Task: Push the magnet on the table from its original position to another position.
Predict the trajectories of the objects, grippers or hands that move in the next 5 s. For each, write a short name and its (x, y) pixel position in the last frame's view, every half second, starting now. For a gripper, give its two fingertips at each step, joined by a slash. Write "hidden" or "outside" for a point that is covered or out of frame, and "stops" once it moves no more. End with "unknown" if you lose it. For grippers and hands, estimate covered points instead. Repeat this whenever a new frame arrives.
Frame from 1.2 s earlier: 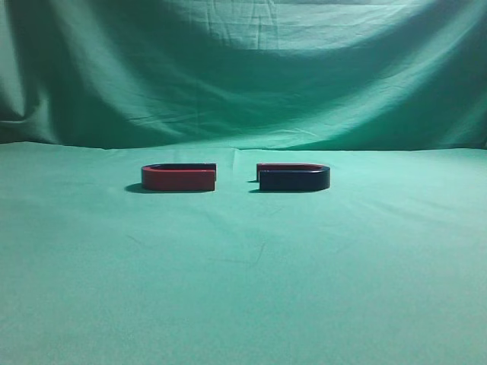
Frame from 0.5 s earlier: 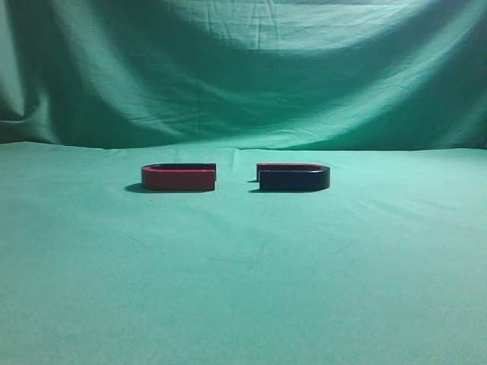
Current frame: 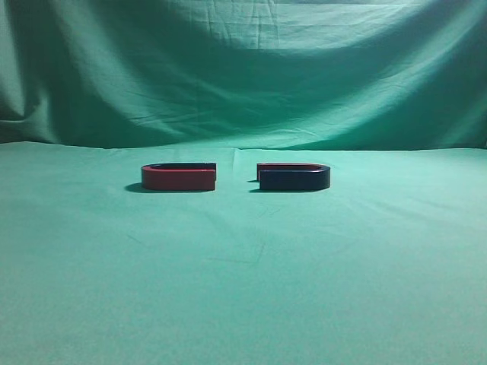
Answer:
red and dark blue horseshoe magnet: (293, 176) (293, 176) (293, 176) (293, 176) (293, 176) (290, 176) (283, 176) (263, 176) (254, 176) stops
robot's right gripper: outside outside outside (453, 39)/(453, 39) (369, 129)/(369, 129) (344, 163)/(344, 163) (332, 180)/(332, 180) (306, 180)/(306, 180) (295, 177)/(295, 177) (312, 84)/(312, 84) outside

